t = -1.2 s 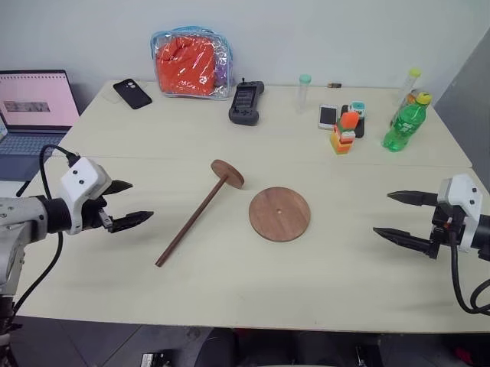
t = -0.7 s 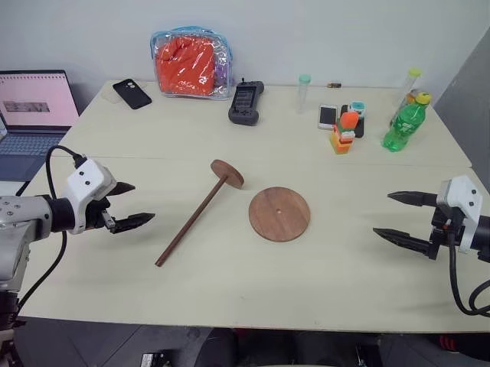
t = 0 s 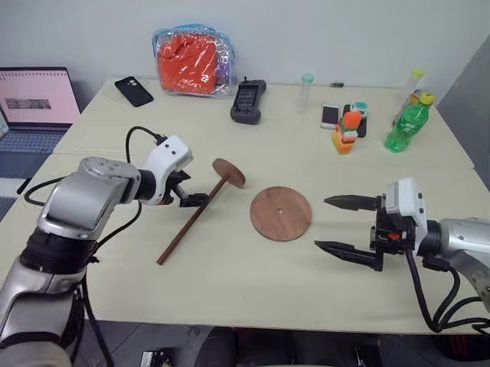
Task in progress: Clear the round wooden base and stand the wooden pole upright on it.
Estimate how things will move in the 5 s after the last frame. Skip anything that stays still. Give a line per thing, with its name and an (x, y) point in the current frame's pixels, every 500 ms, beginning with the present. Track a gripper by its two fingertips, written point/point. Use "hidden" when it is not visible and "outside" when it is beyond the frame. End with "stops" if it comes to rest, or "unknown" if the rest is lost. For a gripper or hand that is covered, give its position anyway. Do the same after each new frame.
wooden pole with round cap: (204, 206) (204, 206) (203, 204) (207, 196) (240, 165) (274, 133) (292, 126) (293, 136) (293, 138) (292, 140) (291, 141)
left gripper: (191, 177)/(210, 197) (202, 185)/(220, 204) (205, 184)/(220, 201) (211, 185)/(220, 196) (246, 160)/(253, 169) (281, 136)/(287, 142) (300, 132)/(306, 137) (301, 140)/(307, 145) (301, 143)/(307, 148) (300, 144)/(306, 149) (299, 146)/(305, 151)
right gripper: (324, 200)/(315, 242) (311, 205)/(302, 250) (309, 204)/(298, 249) (311, 203)/(299, 249) (321, 208)/(305, 249) (330, 213)/(311, 250) (333, 214)/(312, 245) stops

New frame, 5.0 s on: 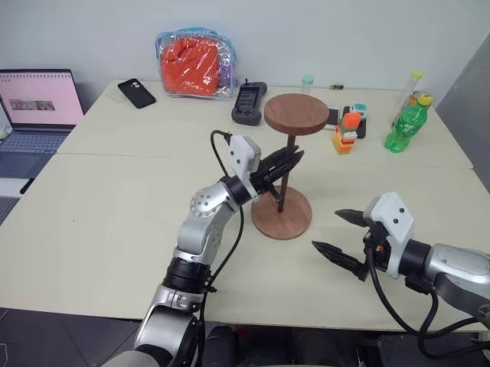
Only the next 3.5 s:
left gripper: (299, 146)/(305, 151) (300, 145)/(306, 151) (301, 146)/(307, 152) (301, 147)/(307, 152) (300, 148)/(305, 153) (298, 153)/(304, 158) (286, 173)/(295, 182) (285, 185)/(296, 201)

